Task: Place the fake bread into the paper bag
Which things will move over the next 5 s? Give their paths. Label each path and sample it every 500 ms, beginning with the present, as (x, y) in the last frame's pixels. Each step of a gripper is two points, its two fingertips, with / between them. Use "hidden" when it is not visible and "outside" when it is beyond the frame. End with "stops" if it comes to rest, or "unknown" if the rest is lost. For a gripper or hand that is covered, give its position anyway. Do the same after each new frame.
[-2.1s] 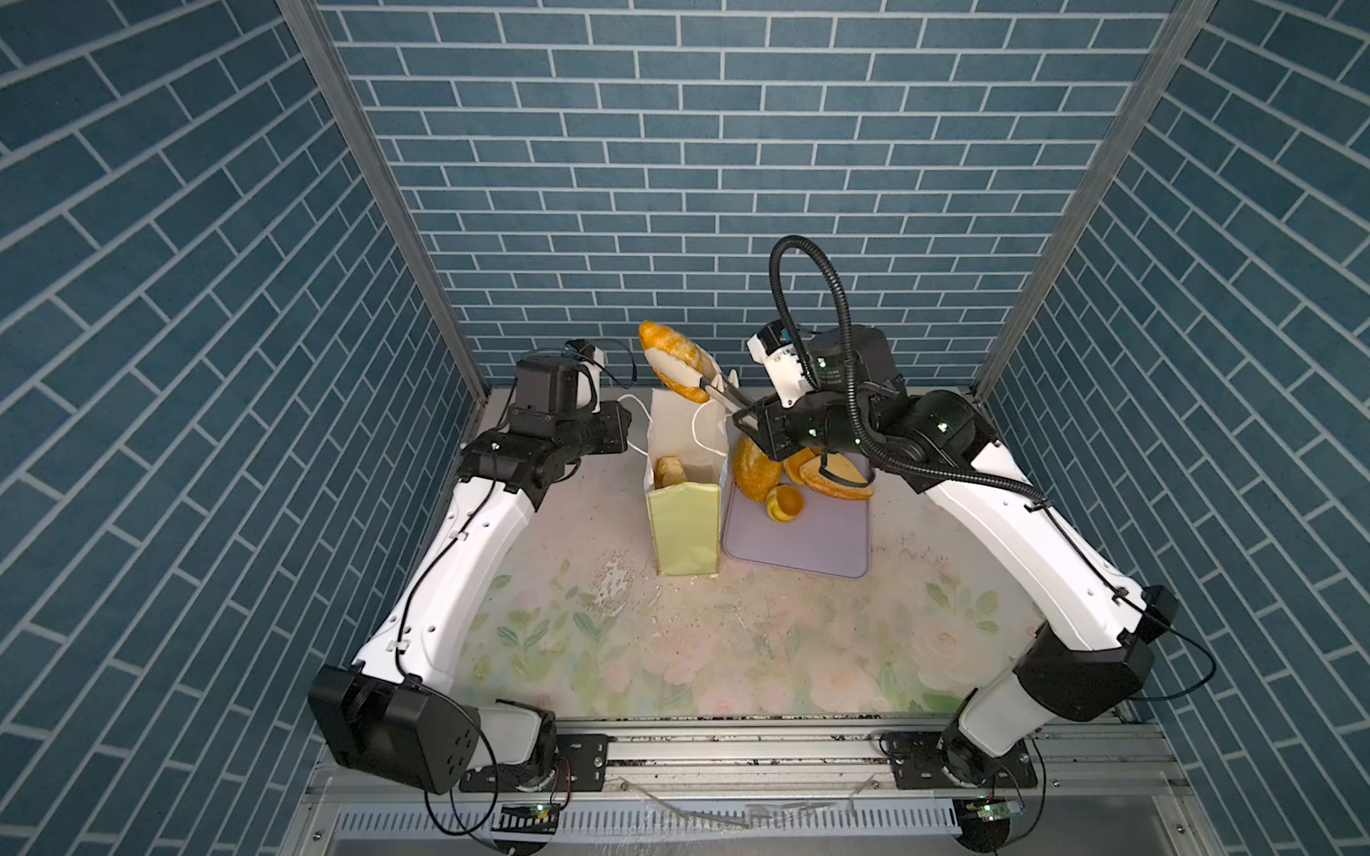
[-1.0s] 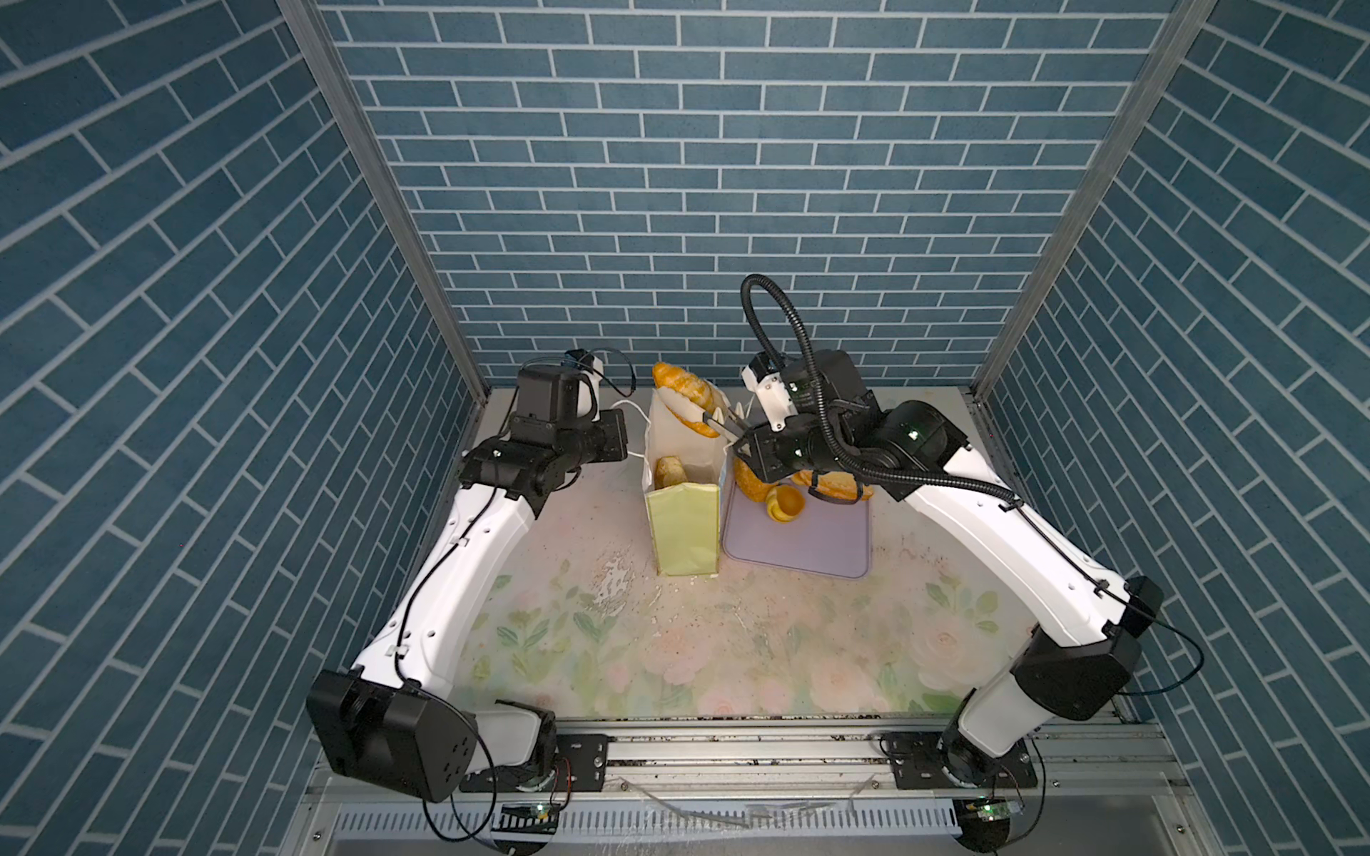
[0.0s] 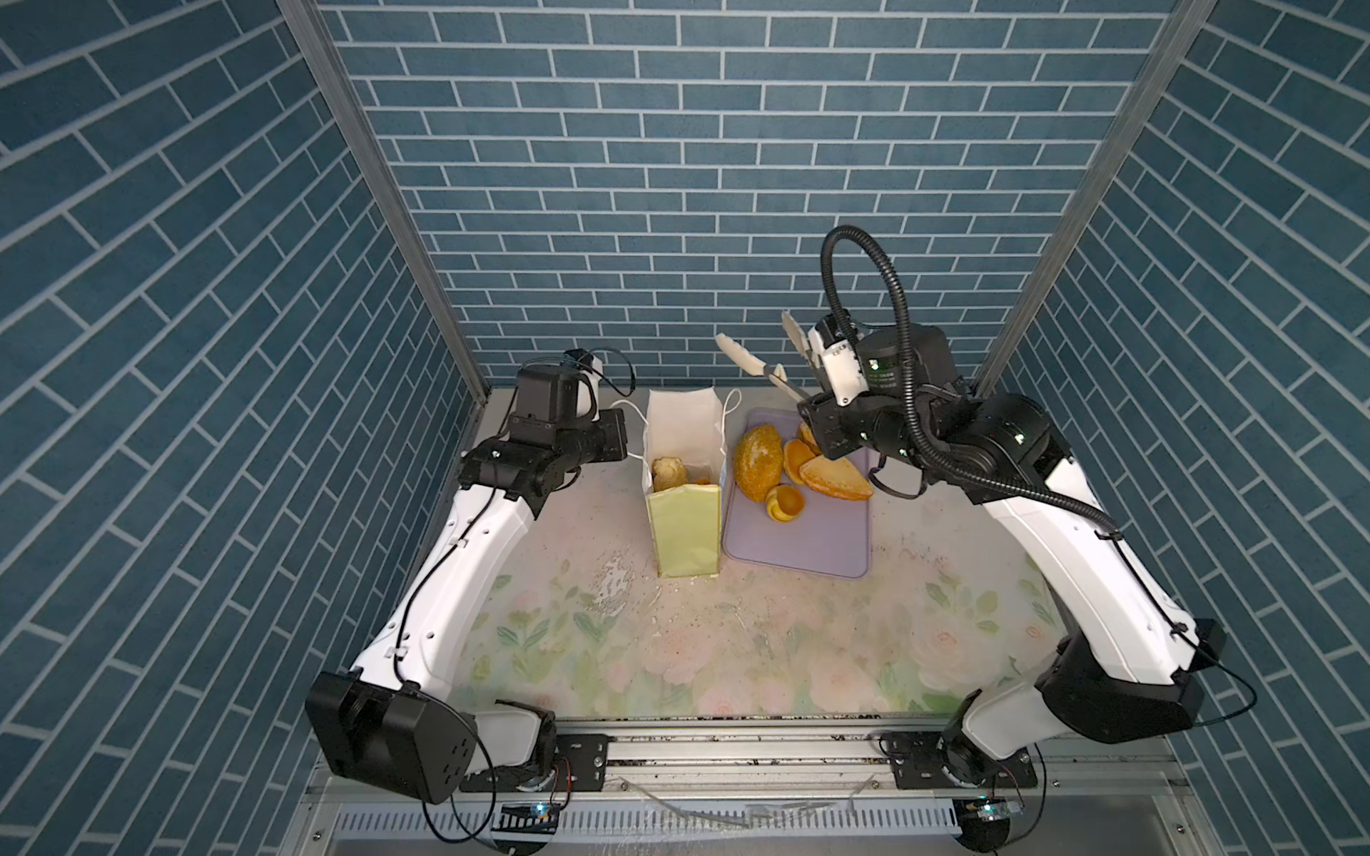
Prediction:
robot's right gripper: (801, 406)/(830, 393) (858, 476)/(887, 472) (809, 509)/(835, 510) (806, 514)/(830, 517) (802, 516)/(827, 518) (803, 526)/(830, 529) (796, 521)/(819, 525) (801, 532)/(824, 535) (808, 546)/(830, 548) (812, 546)/(829, 547) (827, 542)/(843, 542)

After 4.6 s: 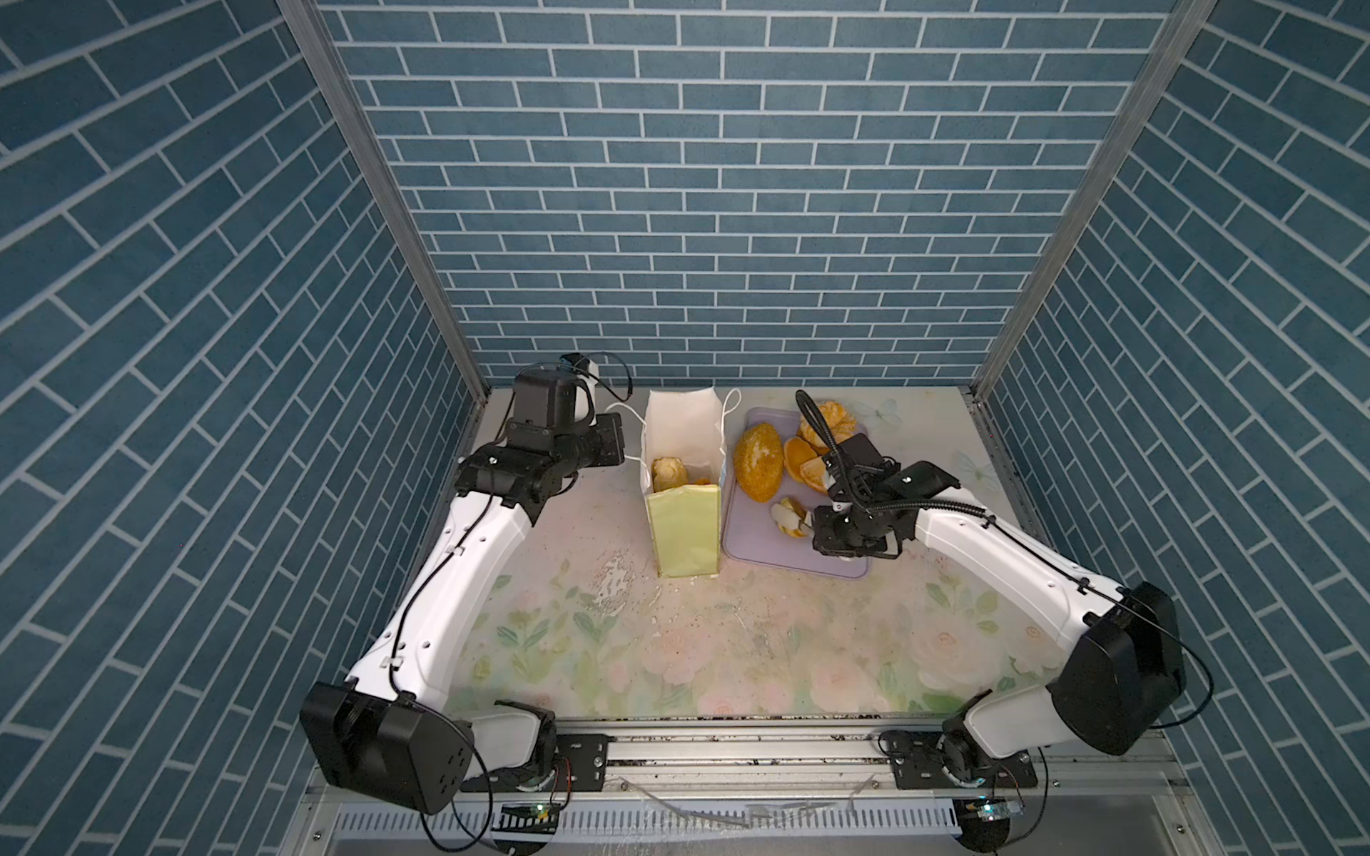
small round yellow bun: (792, 516) (809, 487) (756, 434) (693, 399) (692, 466) hidden hidden hidden hidden hidden hidden
robot's right gripper: (815, 545)/(831, 546) (832, 540)/(848, 540) (824, 433)/(841, 427) (740, 455)/(754, 444) (738, 476)/(759, 458) (743, 466)/(768, 446) (818, 429)/(850, 412) (889, 472)/(921, 465) (873, 507)/(899, 503) (866, 512)/(892, 505) (858, 515)/(882, 510)

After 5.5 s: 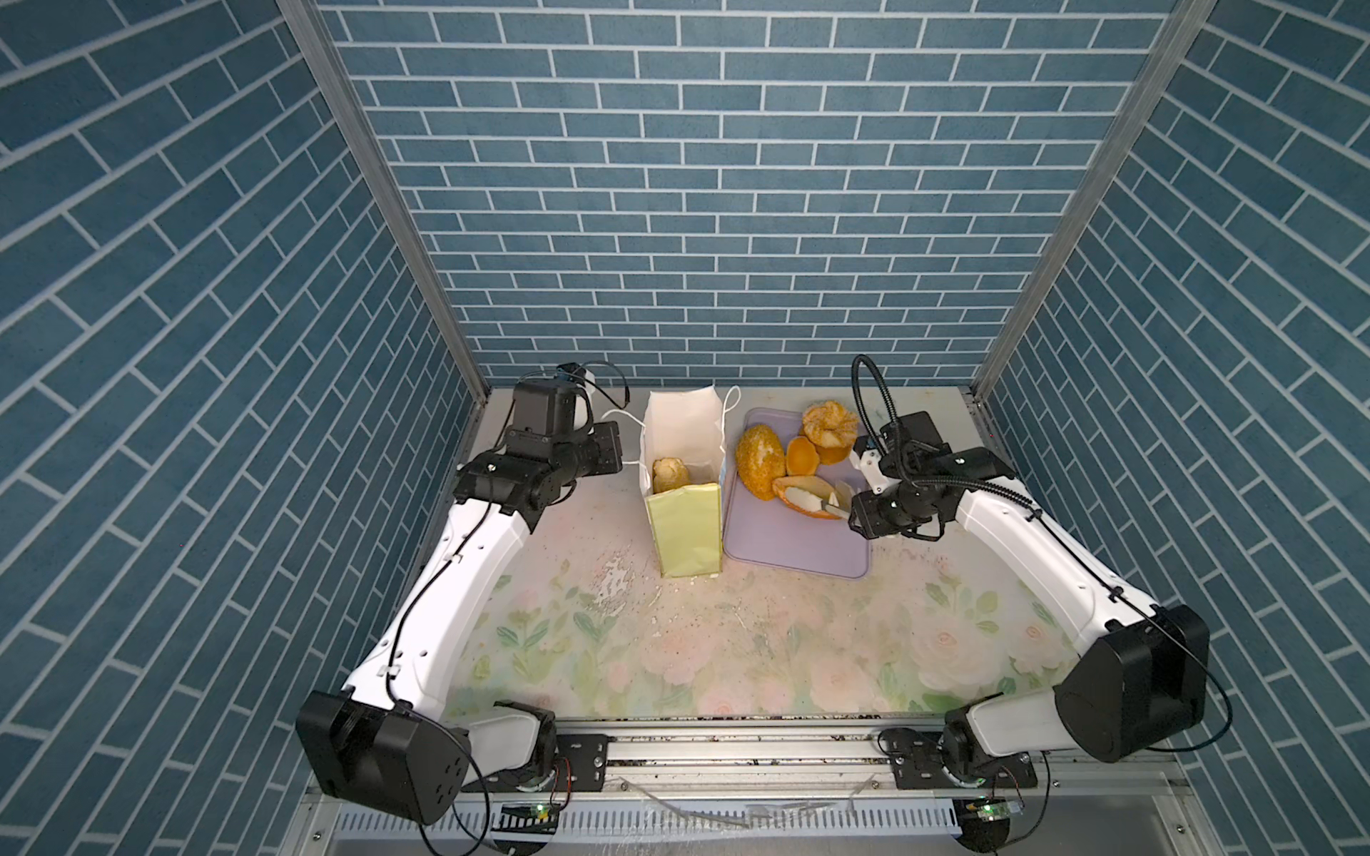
triangular bread wedge: (809, 496) (807, 498) (805, 500) (802, 504) (801, 489) (785, 409) (717, 358) (696, 404) (682, 452) (679, 479) (679, 479)
robot's right gripper: (852, 524)/(875, 519) (854, 528)/(878, 520) (844, 536)/(866, 528) (839, 542)/(857, 534) (851, 536)/(867, 530) (856, 468)/(873, 460) (776, 433)/(792, 421) (742, 479)/(756, 468) (742, 478)/(768, 459) (790, 438)/(821, 420) (873, 454)/(905, 446)

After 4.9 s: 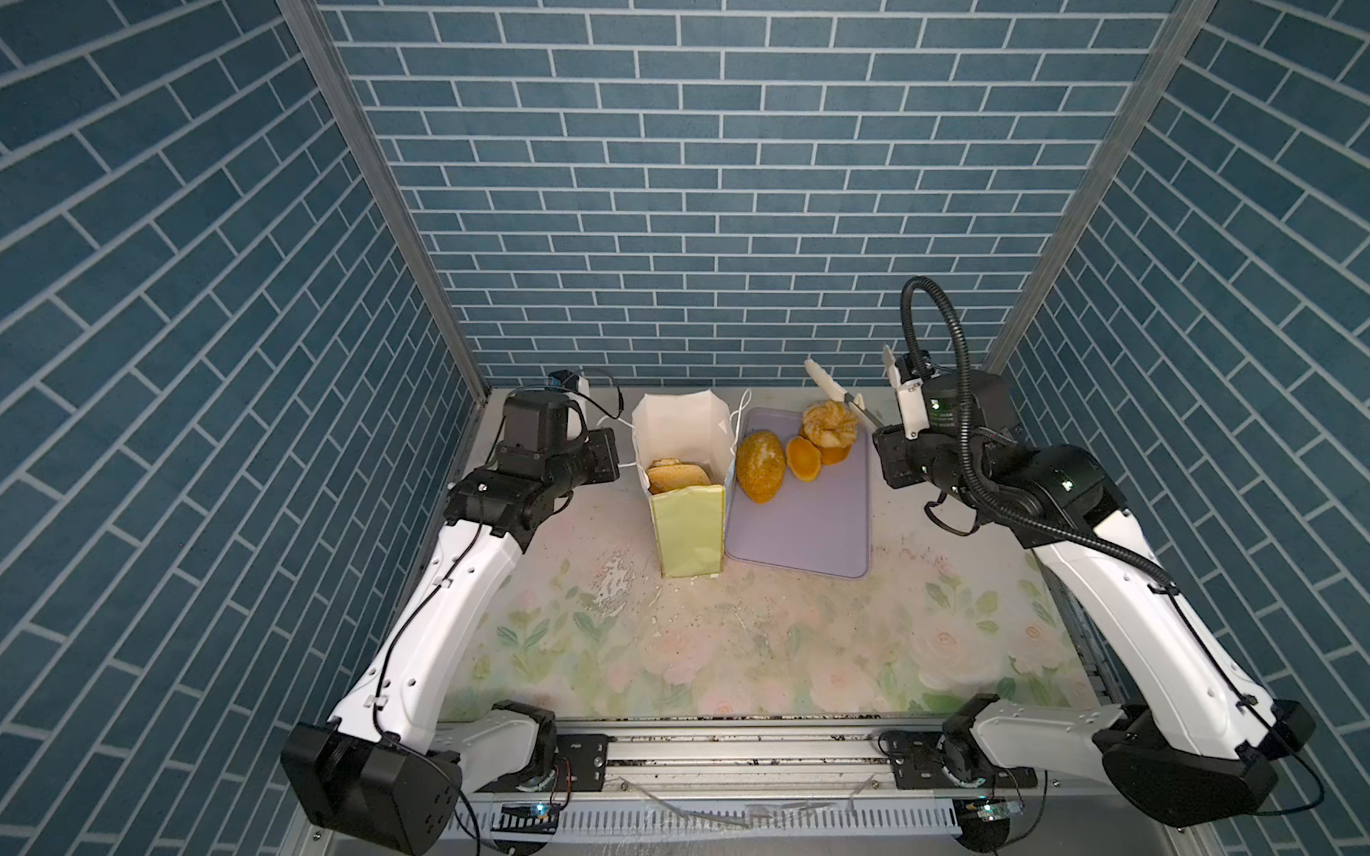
small oval ridged roll: (803, 458) (803, 458) (803, 458) (805, 454) (807, 455) (809, 475) (813, 489) (817, 477) (805, 411) (734, 341) (720, 407)
robot's right gripper: (873, 437)/(907, 429) (844, 491)/(871, 486) (833, 494)/(854, 490) (824, 497)/(845, 493) (826, 497)/(842, 494) (842, 517)/(857, 514) (836, 522)/(859, 517) (838, 525)/(854, 522) (856, 463)/(873, 459) (770, 420)/(785, 408) (743, 468)/(760, 450)

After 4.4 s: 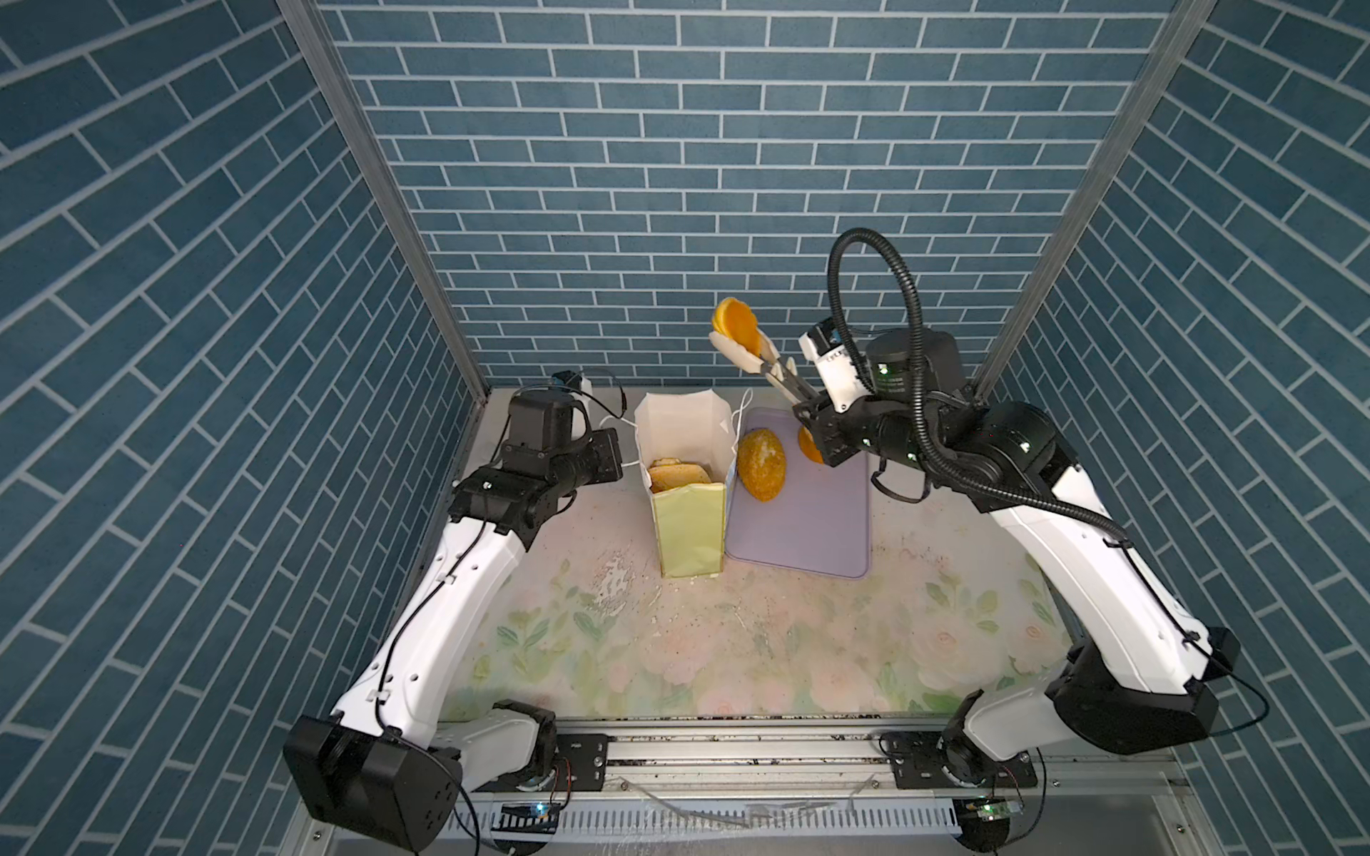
small oval ridged roll: (736, 327) (722, 394) (709, 460) stops
large oval orange loaf: (762, 464) (762, 464) (762, 464) (762, 464) (762, 464) (762, 464) (764, 464) (768, 466) (786, 440) (800, 363) (714, 343)
robot's right gripper: (796, 410)/(812, 401) (743, 465)/(757, 450) (743, 461)/(765, 439) (846, 423)/(876, 407) (833, 510)/(858, 501) (798, 497)/(823, 489) (793, 497)/(815, 493) (795, 496)/(813, 493) (827, 493)/(845, 489) (855, 440)/(875, 434) (786, 407)/(806, 394)

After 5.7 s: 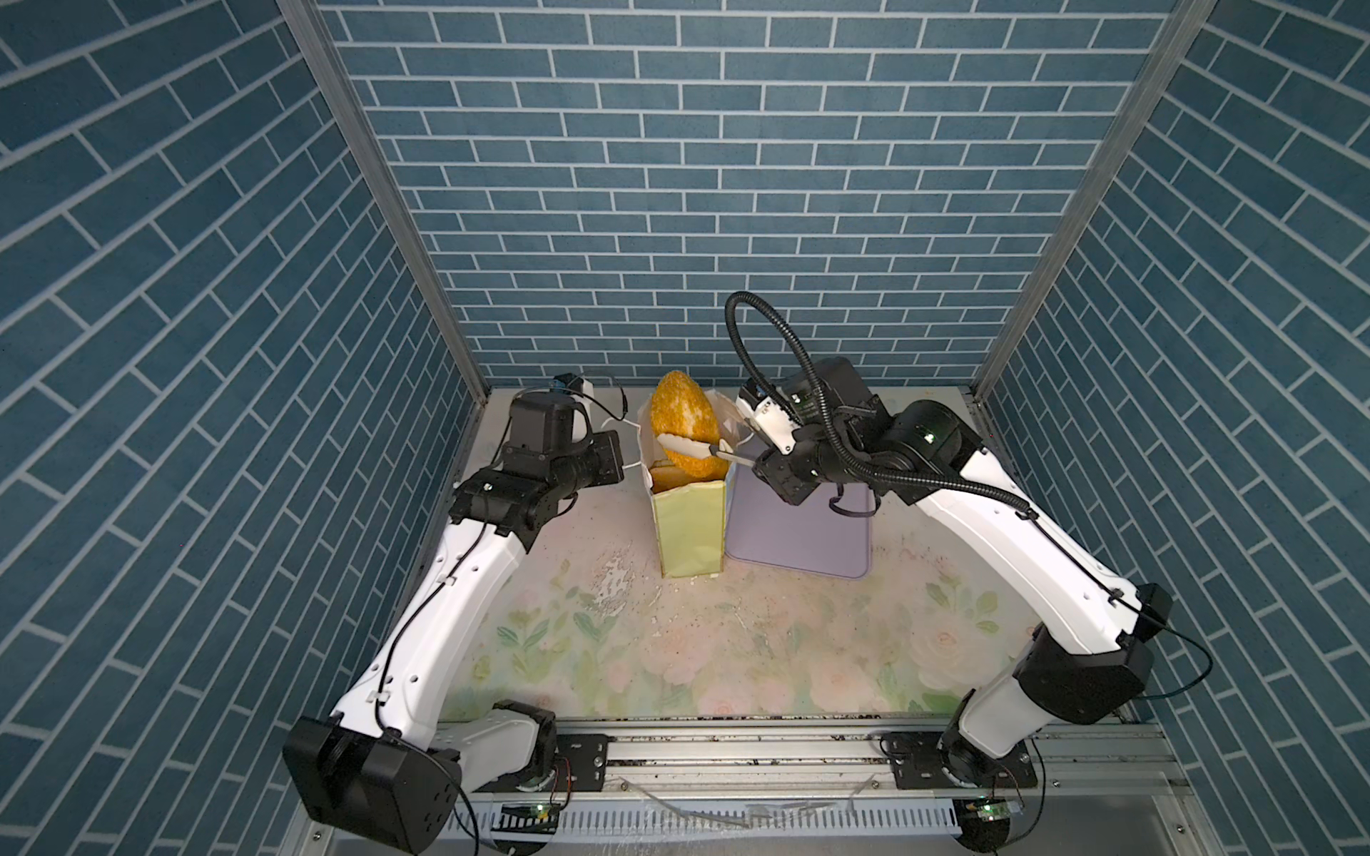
large oval orange loaf: (687, 424) (677, 472) (677, 482) stops
round twisted-top brioche: hidden hidden hidden (826, 432) (825, 432) (825, 432) (824, 431) (824, 422) (824, 413) (765, 357) (705, 386)
robot's right gripper: (755, 471)/(777, 450) (770, 438)/(797, 416) (875, 428)/(907, 419) (867, 460)/(893, 454) (869, 449)/(893, 448) (863, 440)/(886, 441) (867, 452)/(888, 454) (858, 461)/(871, 462) (873, 448)/(886, 450) (857, 410)/(870, 407) (801, 432)/(812, 424)

